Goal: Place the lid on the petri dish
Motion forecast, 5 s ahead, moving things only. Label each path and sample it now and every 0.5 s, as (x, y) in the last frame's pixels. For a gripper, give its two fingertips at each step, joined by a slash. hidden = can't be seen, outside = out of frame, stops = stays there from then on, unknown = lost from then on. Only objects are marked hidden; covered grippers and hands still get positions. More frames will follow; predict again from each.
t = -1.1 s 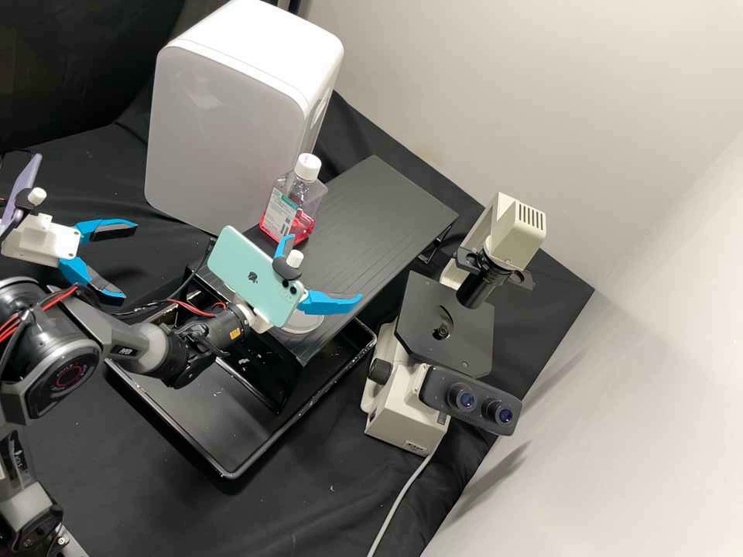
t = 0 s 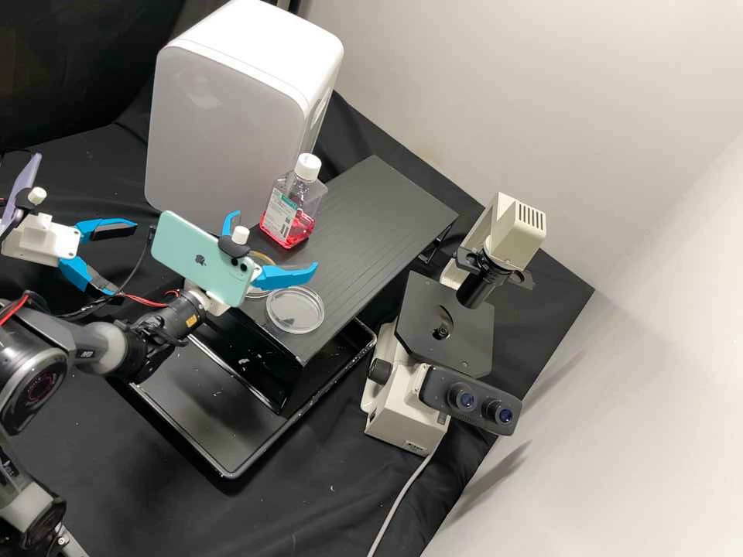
right gripper: (239, 211)/(317, 263) (227, 211)/(306, 260) (214, 210)/(295, 258) (203, 212)/(285, 257) (197, 220)/(280, 266) (191, 227)/(274, 274) (184, 220)/(266, 270) (194, 225)/(275, 277) (191, 230)/(272, 279) (193, 234)/(274, 282) (198, 236)/(279, 286)

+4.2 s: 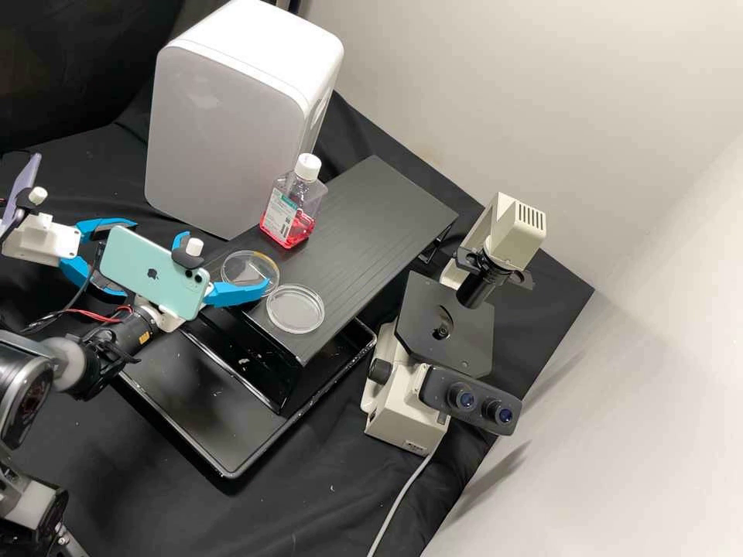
clear petri dish lid with yellowish rim: (250, 274) (250, 274) (250, 274) (250, 274) (250, 274) (250, 274) (250, 273) (249, 272) (247, 267) (260, 261) (292, 291)
right gripper: (189, 232)/(271, 280) (195, 235)/(276, 284) (201, 237)/(281, 288) (207, 239)/(286, 291) (213, 240)/(286, 288) (219, 240)/(286, 285) (226, 240)/(285, 282) (230, 241)/(283, 279) (229, 235)/(281, 273) (242, 229)/(293, 268) (279, 259)/(324, 302)

